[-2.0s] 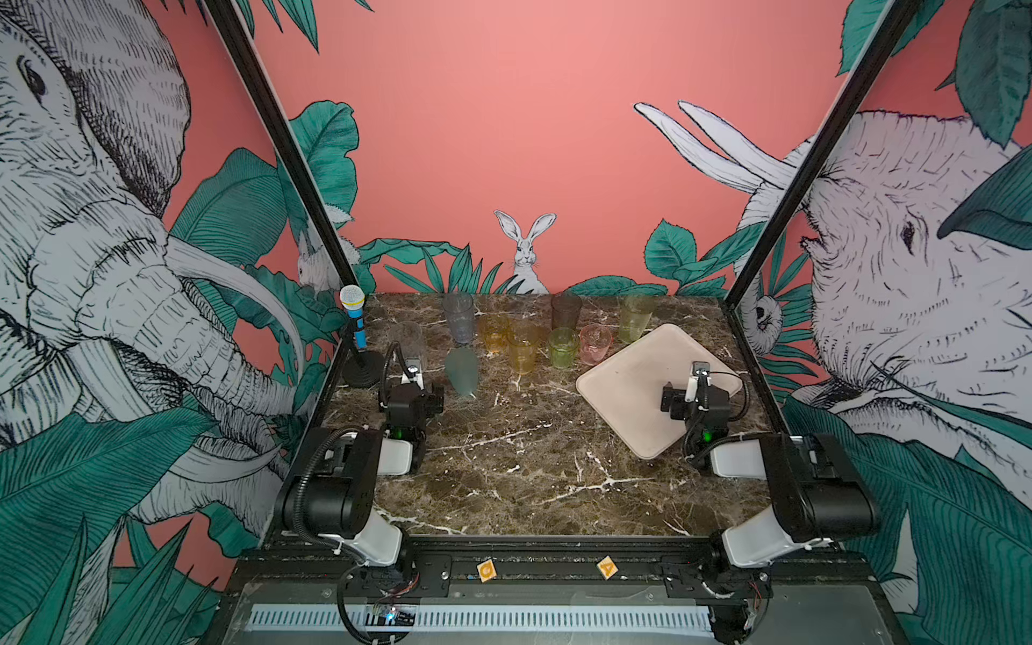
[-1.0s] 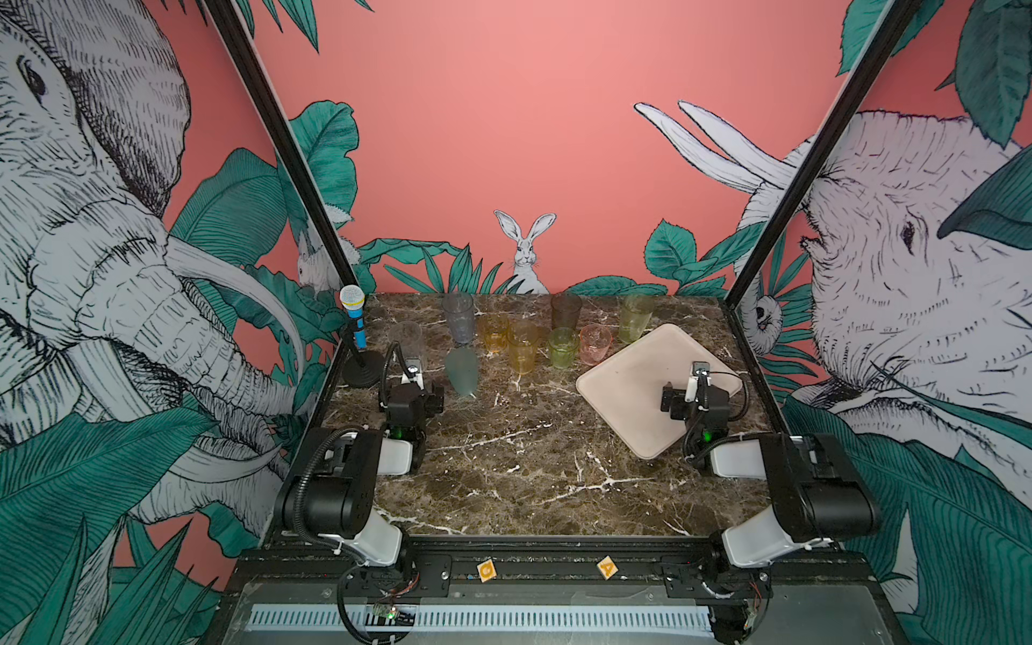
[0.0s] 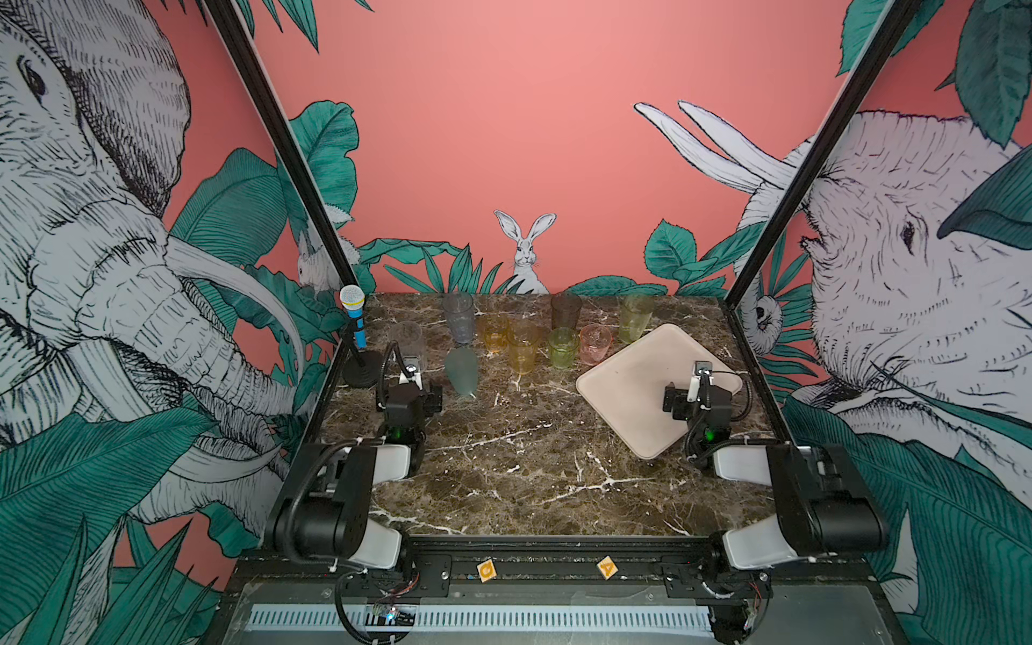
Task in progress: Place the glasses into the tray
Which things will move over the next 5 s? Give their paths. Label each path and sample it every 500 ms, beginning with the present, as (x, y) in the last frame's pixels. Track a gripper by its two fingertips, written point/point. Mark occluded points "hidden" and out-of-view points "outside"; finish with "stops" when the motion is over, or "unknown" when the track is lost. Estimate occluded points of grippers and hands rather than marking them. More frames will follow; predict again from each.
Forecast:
robot's left gripper: (389, 380)/(430, 380) (385, 351)/(432, 348) (433, 363)/(478, 368) (500, 400)/(539, 407) (561, 400)/(601, 407) (581, 414)/(620, 419) (594, 417)/(630, 422) (598, 423)/(627, 427) (599, 426)/(622, 430) stops
robot's right gripper: (671, 384)/(711, 387) (687, 345)/(728, 358) (659, 351)/(692, 362) (653, 357)/(687, 367) (657, 365)/(693, 377) (669, 370)/(706, 386) (668, 371)/(704, 388) stops

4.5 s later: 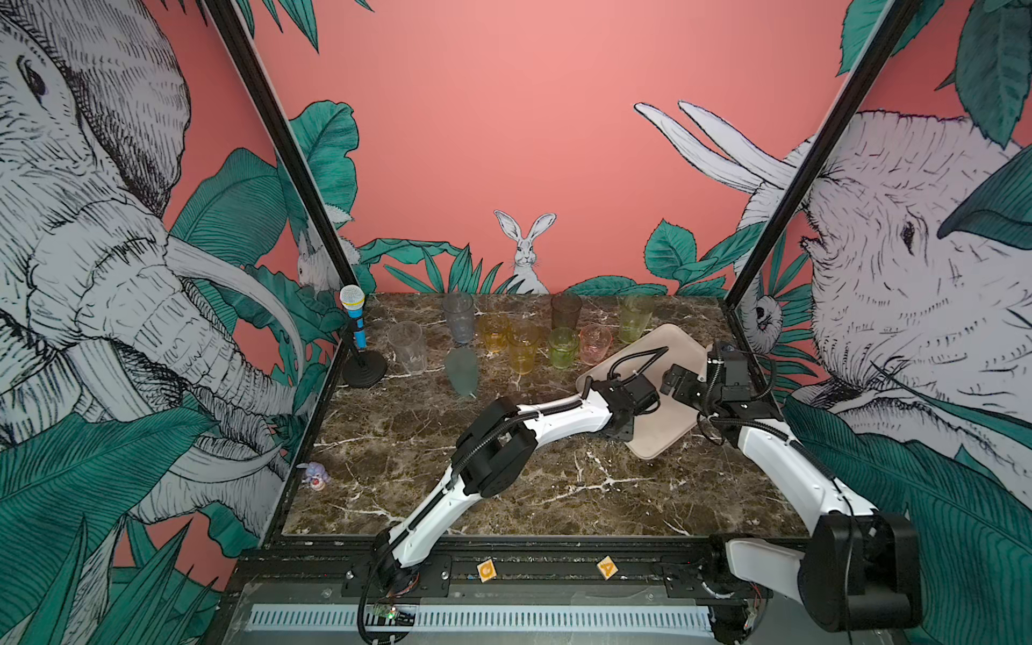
beige tray: (658, 390) (650, 398) (642, 406) (627, 427) (598, 447) (571, 451) (550, 453) stops
robot's left gripper: (601, 426)/(622, 429) (602, 426)/(617, 428) (571, 434)/(578, 434) (547, 443)/(550, 443) (514, 449)/(516, 449) (487, 451)/(489, 451) (468, 454)/(470, 454) (465, 457)/(466, 457) (458, 454)/(474, 453) (448, 425)/(477, 423) (420, 387)/(463, 383)
robot's right gripper: (665, 375)/(700, 392) (664, 376)/(699, 392) (662, 374)/(697, 391) (662, 374)/(697, 391) (660, 374)/(695, 390) (658, 373)/(692, 389) (658, 373)/(692, 389) (658, 373)/(692, 389) (658, 373)/(691, 389) (655, 375)/(688, 390) (625, 370)/(656, 380)

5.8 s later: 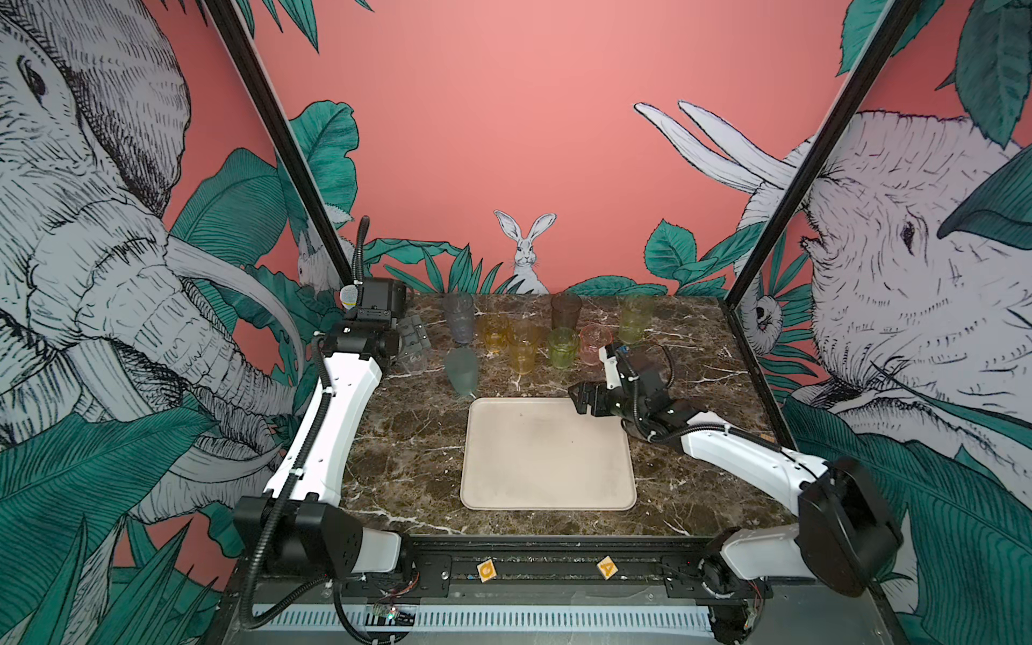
clear glass: (410, 347) (410, 347) (410, 347) (410, 347) (410, 347) (410, 347) (414, 347) (408, 345) (407, 350) (430, 367) (462, 385)
robot's left gripper: (372, 350)/(414, 335) (370, 351)/(407, 333) (377, 352)/(408, 336) (381, 350)/(399, 340) (387, 344)/(398, 338) (392, 344)/(397, 341) (396, 343)/(398, 342) (384, 340)/(386, 339) (377, 344)/(380, 343) (409, 363)/(412, 363) (442, 378)/(445, 378)

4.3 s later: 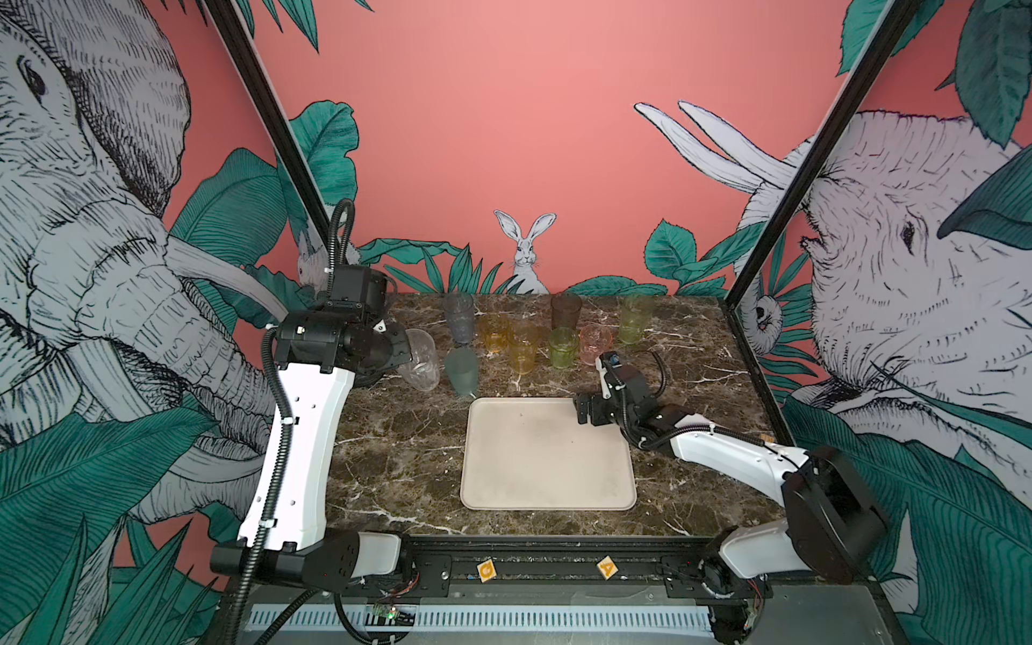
clear glass: (418, 360) (449, 378) (476, 392) (484, 394) stops
robot's left gripper: (389, 356)/(392, 356) (433, 371)/(436, 371) (453, 382)/(456, 382) (463, 385)/(465, 385) (469, 385)/(472, 385) (468, 384)/(470, 384) (468, 385)/(470, 385) (467, 383)/(470, 383) (465, 389)/(480, 388) (456, 366)/(482, 365) (414, 316)/(446, 309)

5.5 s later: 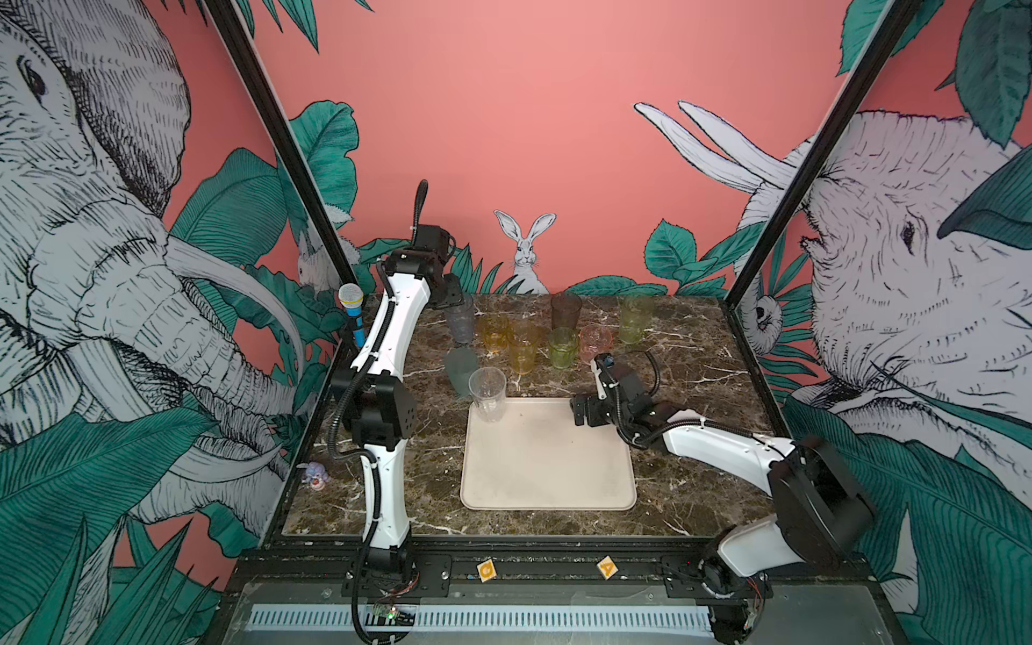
blue-grey glass: (461, 319) (461, 319) (461, 319) (461, 319) (461, 316) (453, 314) (439, 312) (433, 330) (438, 377) (443, 423) (449, 441)
robot's left gripper: (425, 303)/(454, 297) (428, 307)/(455, 301) (434, 304)/(458, 298) (440, 308)/(450, 305) (443, 307)/(446, 306) (439, 309)/(441, 309) (414, 295)/(417, 295) (400, 320)/(404, 320) (392, 378)/(396, 378) (409, 423)/(413, 423) (426, 438)/(430, 438)

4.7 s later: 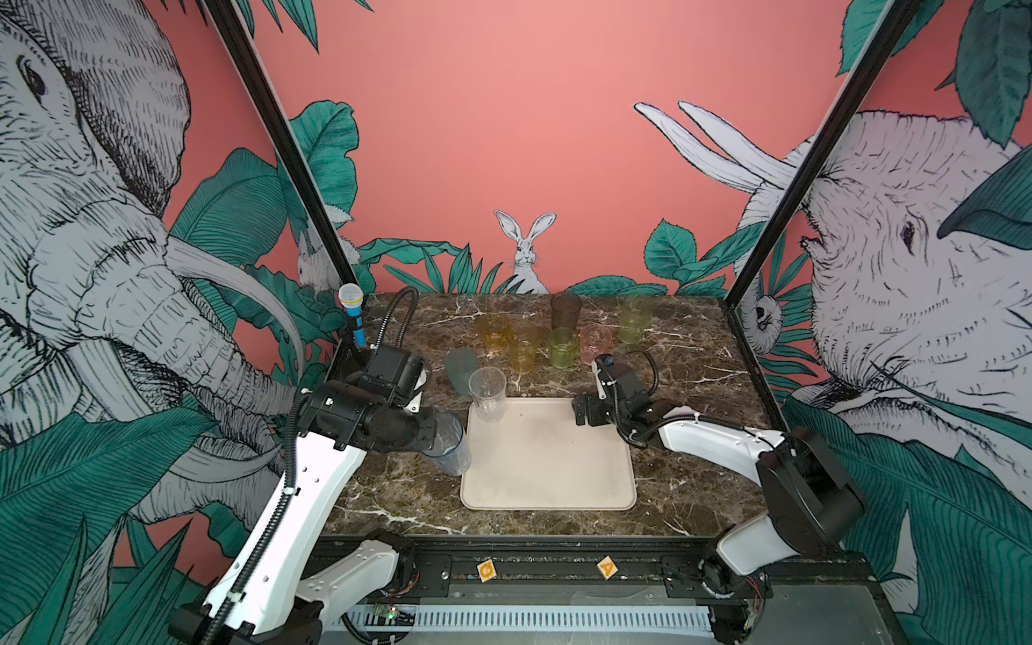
blue-grey glass: (445, 442) (452, 441) (463, 440) (479, 436) (483, 437) (488, 434) stops
robot's left gripper: (420, 436)/(424, 436) (428, 436)/(431, 436) (438, 434)/(442, 434) (457, 430)/(460, 430) (462, 431)/(465, 431) (468, 428)/(471, 427) (470, 426)/(473, 426) (469, 425)/(475, 425) (465, 418)/(479, 417) (455, 398)/(481, 397) (457, 362)/(485, 361)

